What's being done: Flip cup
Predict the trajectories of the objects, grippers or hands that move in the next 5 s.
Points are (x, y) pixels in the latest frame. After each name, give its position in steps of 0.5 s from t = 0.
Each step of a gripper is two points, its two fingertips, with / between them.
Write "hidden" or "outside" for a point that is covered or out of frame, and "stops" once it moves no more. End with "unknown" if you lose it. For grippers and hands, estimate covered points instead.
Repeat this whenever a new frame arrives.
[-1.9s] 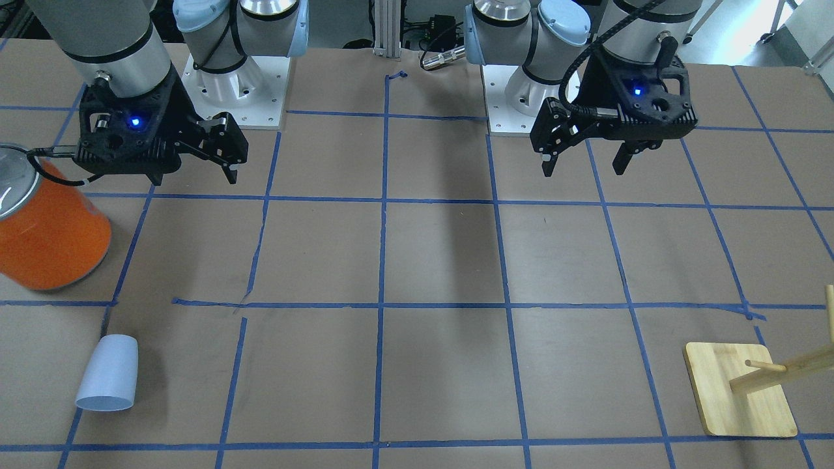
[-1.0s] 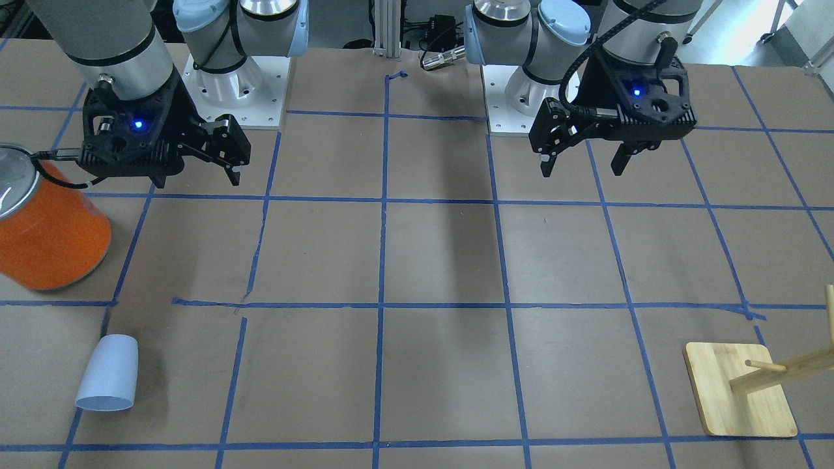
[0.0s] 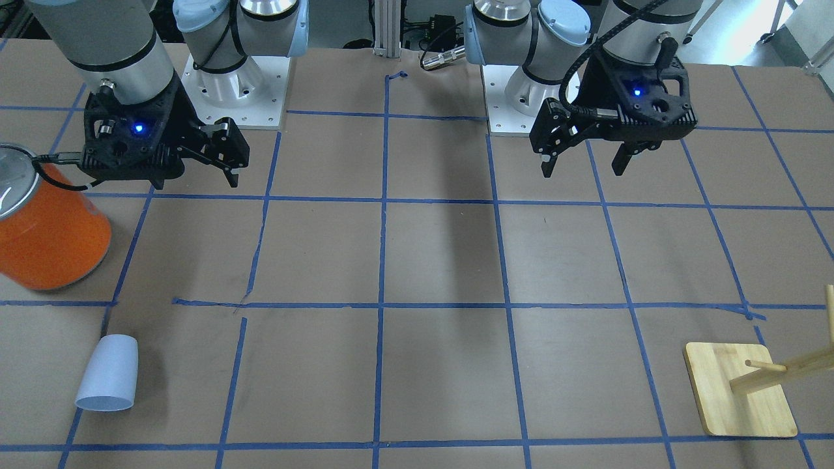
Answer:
light blue cup: (108, 374) (108, 374) (108, 374) (108, 374) (108, 374) (108, 374) (108, 374) (108, 374) (144, 382) (188, 391) (260, 372)
robot's right gripper: (233, 183)/(166, 184) (218, 190)/(150, 189) (181, 244)/(116, 239) (158, 318)/(93, 319) (144, 344)/(83, 347) (144, 358)/(86, 360) (139, 368)/(83, 368) (141, 374)/(86, 374) (133, 377)/(84, 378) (203, 373)/(151, 391) (332, 347)/(304, 385)

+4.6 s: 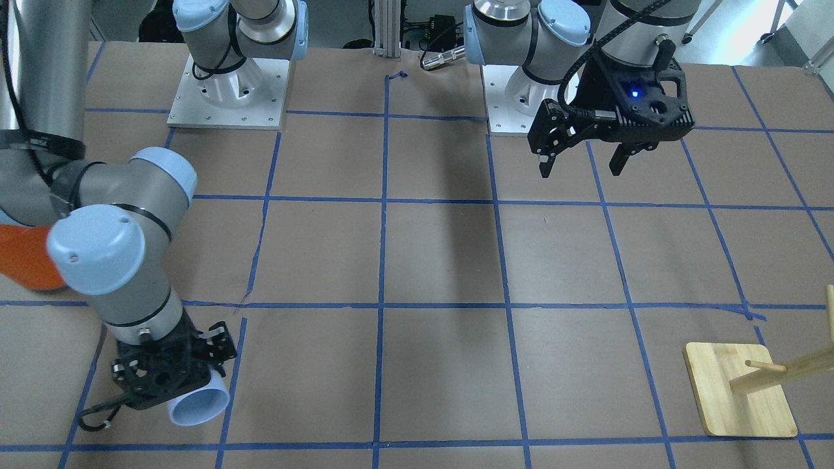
light blue cup: (193, 392) (270, 369) (346, 346) (423, 323) (429, 322) stops
robot's left gripper: (610, 172)/(546, 174) (610, 172)/(546, 174) (610, 172)/(546, 174) (610, 172)/(546, 174) (610, 172)/(546, 174) (613, 171)/(549, 173) (628, 184)/(565, 183) (570, 241)/(517, 228) (514, 283)/(471, 267) (479, 290)/(444, 276) (471, 301)/(439, 289)
robot's right gripper: (220, 371)/(170, 391) (347, 344)/(323, 382) (419, 319)/(413, 356) (428, 309)/(426, 346) (428, 301)/(426, 342) (429, 295)/(423, 339) (384, 278)/(346, 317) (260, 252)/(196, 267) (217, 193)/(149, 190) (196, 182)/(126, 174) (173, 184)/(101, 174)

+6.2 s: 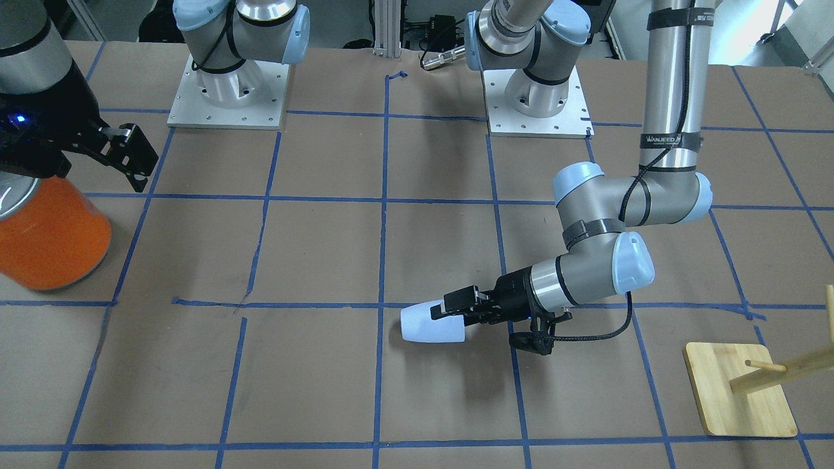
light blue cup: (434, 322) (434, 323) (435, 325) (465, 332) (523, 344) (581, 357) (608, 363) (601, 362) stops
robot's left gripper: (457, 321)/(431, 315) (451, 326)/(432, 321) (436, 325)/(433, 325) (443, 331)/(441, 331) (508, 351)/(505, 351) (588, 364)/(584, 364) (589, 367)/(585, 368) (586, 367)/(582, 367) (584, 369)/(580, 370) (604, 367)/(573, 370) (626, 310)/(569, 316)

